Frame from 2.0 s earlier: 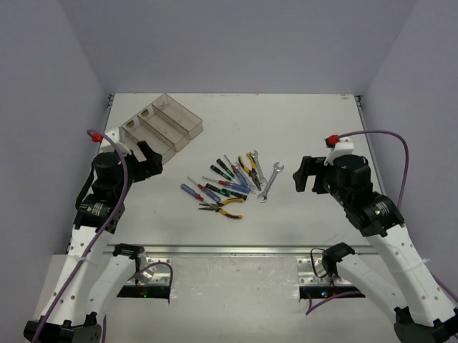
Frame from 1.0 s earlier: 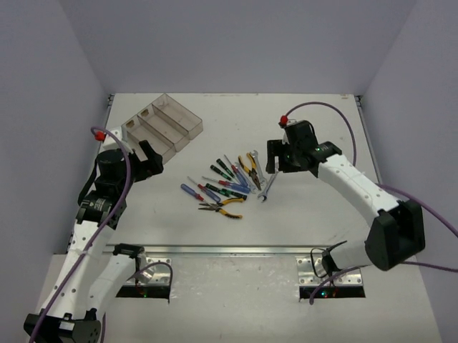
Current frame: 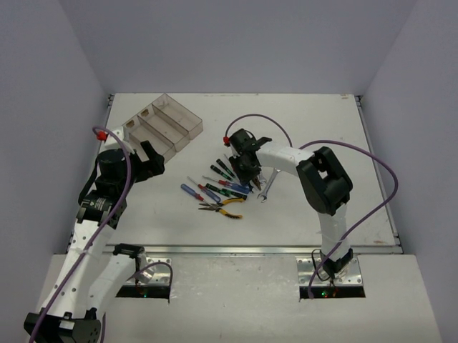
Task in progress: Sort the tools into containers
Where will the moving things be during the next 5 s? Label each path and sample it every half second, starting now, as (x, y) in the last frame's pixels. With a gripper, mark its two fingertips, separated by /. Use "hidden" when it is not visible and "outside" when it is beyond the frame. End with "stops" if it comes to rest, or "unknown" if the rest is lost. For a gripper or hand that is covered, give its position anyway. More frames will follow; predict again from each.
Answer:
blue and red screwdriver: (238, 172) (237, 169) (216, 160) (207, 162) (185, 141) (130, 135) (124, 151) (135, 155) stops
robot's left gripper: (136, 163)/(161, 158) (143, 164)/(167, 159) (197, 159)/(207, 163) (220, 162)/(221, 163) (184, 135)/(187, 133) (122, 137)/(125, 134) (121, 149)/(124, 147) (131, 154)/(134, 151) (116, 138)/(131, 119) (125, 156)/(150, 146) (130, 165)/(155, 158)
robot's right gripper: (242, 182)/(246, 180) (242, 176)/(243, 175) (223, 178)/(224, 178) (218, 180)/(218, 180) (234, 178)/(253, 170) (271, 172)/(297, 166) (269, 179)/(295, 172) (266, 183)/(291, 175) (260, 188)/(283, 179) (243, 189)/(254, 180) (233, 185)/(238, 180)

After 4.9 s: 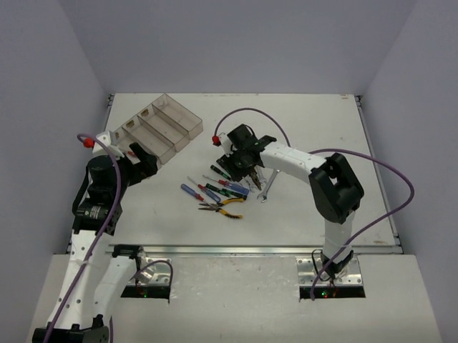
large blue and red screwdriver: (230, 185) (230, 185) (230, 181) (231, 177) (228, 172) (225, 171) (225, 169) (210, 163) (167, 149) (132, 139) (134, 143)
robot's left gripper: (129, 166)/(154, 158) (132, 165)/(157, 158) (134, 164)/(158, 158) (134, 164)/(159, 158) (192, 165)/(203, 166) (228, 169)/(231, 173) (230, 164)/(231, 166) (219, 144)/(221, 144) (143, 129)/(146, 126) (122, 136)/(125, 133) (125, 141)/(127, 139)
robot's right gripper: (233, 179)/(238, 174) (234, 189)/(238, 185) (236, 189)/(237, 187) (236, 180)/(238, 178) (232, 179)/(234, 177) (230, 184)/(231, 182) (228, 188)/(230, 185) (234, 185)/(250, 172) (259, 183)/(282, 173) (262, 187)/(285, 177) (259, 189)/(282, 178)

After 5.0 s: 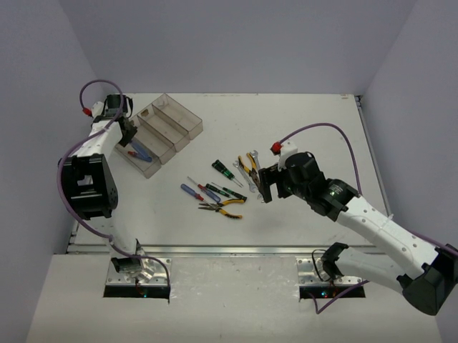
large blue and red screwdriver: (134, 143) (137, 159) (136, 161) (135, 162) (135, 162) (135, 162) hidden (135, 162) stops
blue and red screwdriver: (206, 191) (206, 191) (206, 191) (206, 191) (207, 189) (208, 188) (211, 174) (227, 170) (228, 171) (201, 153) (151, 141)
robot's left gripper: (125, 141)/(127, 139) (123, 153)/(135, 139) (120, 141)/(139, 123) (119, 168)/(144, 158) (121, 167)/(146, 158) (122, 167)/(147, 158) (133, 165)/(157, 158) (213, 171)/(220, 174) (230, 164)/(234, 166) (229, 156)/(230, 156) (133, 133)/(134, 133)
robot's right gripper: (259, 189)/(282, 178) (258, 190)/(281, 180) (252, 196)/(272, 184) (220, 197)/(228, 190) (210, 195)/(216, 190) (212, 195)/(215, 193) (215, 189)/(217, 188) (234, 181)/(236, 180) (233, 188)/(234, 186) (229, 187)/(245, 174) (254, 185)/(277, 175)

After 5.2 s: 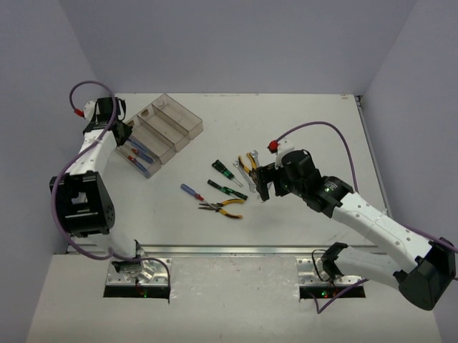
blue and red screwdriver: (133, 141) (138, 153) (140, 152) (140, 152) (140, 152) hidden (140, 152) (140, 152) hidden (140, 152) (140, 152)
blue and red screwdriver: (195, 194) (195, 194) (195, 194) (196, 194) (197, 194) (204, 188) (218, 174) (219, 172) (205, 158) (134, 134) (133, 152)
robot's left gripper: (124, 137)/(125, 136) (120, 149)/(130, 137) (120, 143)/(140, 126) (130, 168)/(153, 158) (127, 166)/(149, 157) (133, 165)/(155, 157) (197, 164)/(206, 167) (213, 160)/(215, 161) (197, 132)/(199, 131) (113, 123)/(116, 120) (117, 142)/(121, 139)
robot's right gripper: (257, 187)/(280, 177) (257, 189)/(279, 179) (239, 201)/(258, 188) (203, 200)/(213, 190) (194, 193)/(195, 191) (199, 189)/(200, 188) (213, 171)/(215, 170) (215, 177)/(216, 175) (224, 174)/(243, 160) (259, 178)/(283, 168) (259, 179)/(283, 169)

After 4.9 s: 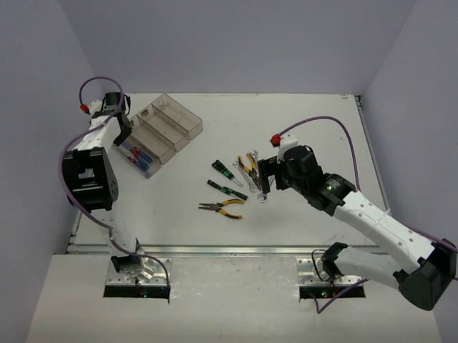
black and green screwdriver: (233, 191) (233, 191) (233, 191) (233, 191) (233, 191) (233, 191) (234, 190) (226, 177) (216, 172) (215, 163) (161, 134)
robot's left gripper: (117, 143)/(119, 140) (111, 142)/(128, 125) (136, 162)/(160, 154) (140, 166)/(164, 160) (142, 166)/(166, 161) (143, 165)/(167, 161) (144, 165)/(168, 161) (153, 163)/(175, 161) (206, 169)/(211, 174) (221, 163)/(221, 164) (162, 117)/(163, 116)
robot's right gripper: (259, 178)/(283, 169) (258, 181)/(281, 171) (249, 189)/(271, 178) (244, 186)/(262, 174) (230, 186)/(233, 183) (237, 191)/(240, 189) (241, 197)/(242, 196) (239, 190)/(240, 189) (220, 186)/(221, 185) (220, 186)/(223, 182) (252, 175)/(275, 167)

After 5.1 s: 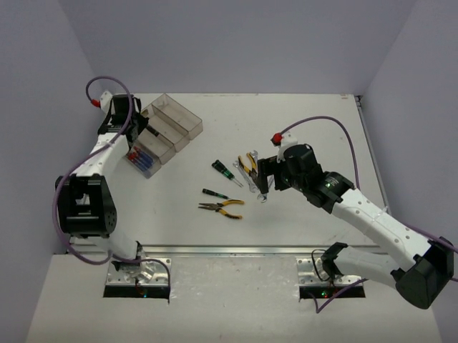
black and green screwdriver: (148, 127) (151, 138) stops
black and green screwdriver: (218, 194) (218, 194) (218, 194) (219, 193) (221, 185) (225, 178) (228, 191) (230, 177) (152, 132) (144, 132) (145, 143)
robot's left gripper: (143, 122)/(144, 121) (138, 136)/(150, 123) (137, 132)/(157, 119) (145, 163)/(168, 159) (147, 162)/(170, 159) (202, 169)/(209, 177) (219, 168)/(220, 176) (224, 158)/(224, 159) (136, 120)/(137, 118) (129, 130)/(141, 119) (126, 132)/(145, 116)
robot's right gripper: (257, 180)/(280, 172) (256, 186)/(279, 177) (236, 197)/(251, 186) (217, 196)/(223, 189) (220, 188)/(220, 188) (225, 166)/(225, 166) (224, 188)/(224, 188) (223, 190)/(230, 174) (263, 172)/(287, 164) (263, 176)/(288, 167) (245, 184)/(255, 179)

